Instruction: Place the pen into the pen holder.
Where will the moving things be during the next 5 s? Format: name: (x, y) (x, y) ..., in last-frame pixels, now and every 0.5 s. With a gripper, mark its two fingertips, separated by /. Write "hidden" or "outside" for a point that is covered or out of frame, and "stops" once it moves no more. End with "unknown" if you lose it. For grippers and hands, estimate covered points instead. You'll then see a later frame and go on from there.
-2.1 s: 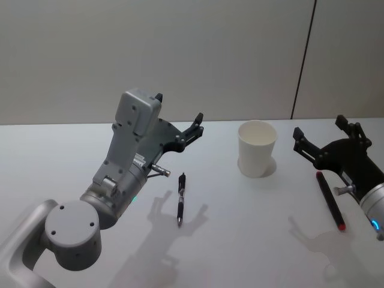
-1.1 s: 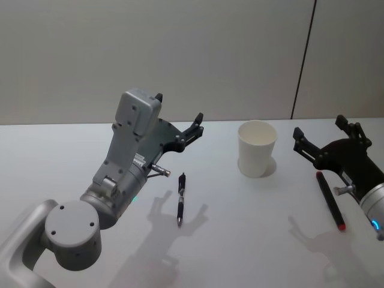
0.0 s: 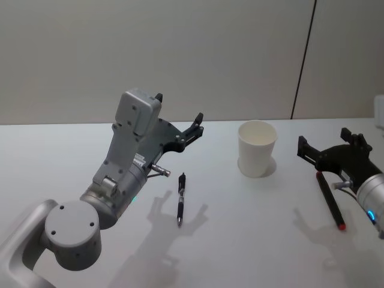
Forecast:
black marker with red ends: (331, 200) (331, 200) (331, 200) (331, 200) (331, 200) (331, 200) (331, 200) (331, 200) (331, 200) (331, 200) (328, 193)
robot's right gripper: (300, 142)/(340, 132) (309, 153)/(348, 144) (317, 164)/(356, 156) (321, 169)/(359, 163) (318, 169)/(355, 164) (315, 171)/(350, 165) (312, 171)/(346, 166) (310, 177)/(344, 172) (311, 180)/(337, 177) (317, 184)/(327, 183) (317, 183)/(324, 183)

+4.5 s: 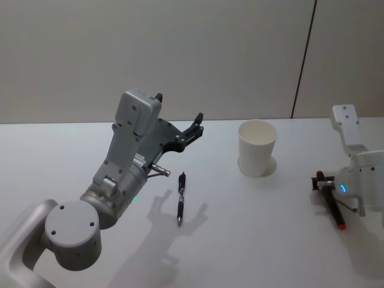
black marker with red ends: (331, 200) (328, 193) (325, 182) (321, 158) (313, 133) (297, 116) (281, 98) (267, 85) (262, 90) (261, 96) (260, 100)
robot's right gripper: (317, 184)/(327, 183) (317, 183)/(324, 183) (314, 165)/(320, 164) (310, 140)/(317, 139) (304, 111)/(311, 110) (292, 83)/(299, 81) (274, 65)/(281, 63) (257, 64)/(265, 62) (253, 69)/(260, 67) (253, 76)/(259, 73) (252, 80)/(259, 77)

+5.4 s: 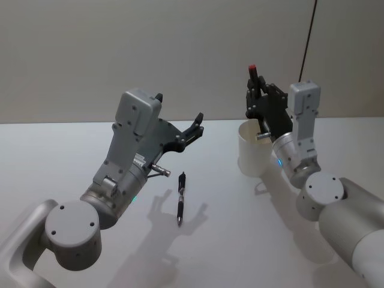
black marker with red ends: (259, 103) (248, 137) (248, 142) stops
robot's right gripper: (251, 83)/(257, 81) (244, 87)/(263, 82) (240, 92)/(274, 82) (247, 94)/(281, 85) (266, 96)/(301, 86) (287, 104)/(323, 94) (303, 121)/(340, 111) (319, 132)/(356, 120) (331, 137)/(369, 125) (340, 140)/(379, 128) (342, 141)/(381, 130)

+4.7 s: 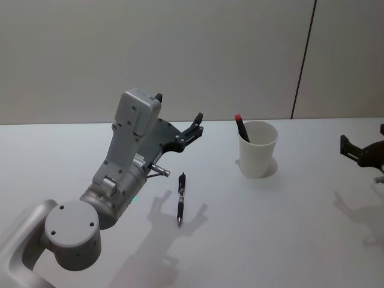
robot's left gripper: (159, 101)/(197, 121) (150, 105)/(189, 123) (141, 120)/(180, 134) (143, 144)/(180, 155) (143, 164)/(178, 175) (147, 176)/(180, 187) (153, 184)/(185, 195) (157, 189)/(188, 200) (159, 191)/(190, 204) (161, 194)/(191, 207) (167, 199)/(188, 206)

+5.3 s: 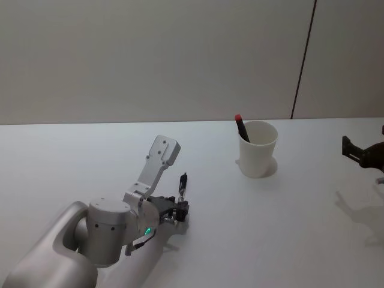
black and silver ballpoint pen: (181, 199) (183, 198) (179, 188) (170, 163) (169, 139) (190, 124) (217, 118) (242, 121) (262, 126) (275, 131) (289, 136)
robot's left gripper: (172, 205)/(183, 210) (175, 211)/(180, 213) (170, 202)/(175, 203) (160, 176)/(166, 178) (160, 151)/(166, 154) (180, 138)/(186, 141) (205, 134)/(210, 137) (228, 137)/(233, 141) (247, 144)/(251, 148) (262, 150)/(266, 154) (271, 153)/(275, 158)

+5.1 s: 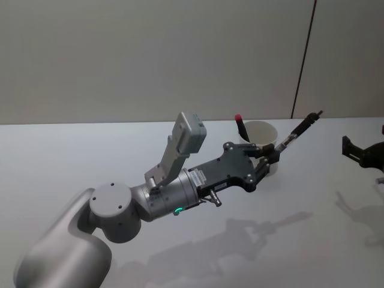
robot's right gripper: (343, 142)/(382, 130) (343, 142)/(382, 130) (340, 143)/(377, 132) (337, 152)/(370, 141) (330, 161)/(357, 152) (324, 160)/(347, 154) (317, 153)/(338, 150) (309, 144)/(330, 143) (302, 133)/(324, 134) (295, 126)/(318, 130) (292, 126)/(314, 134)

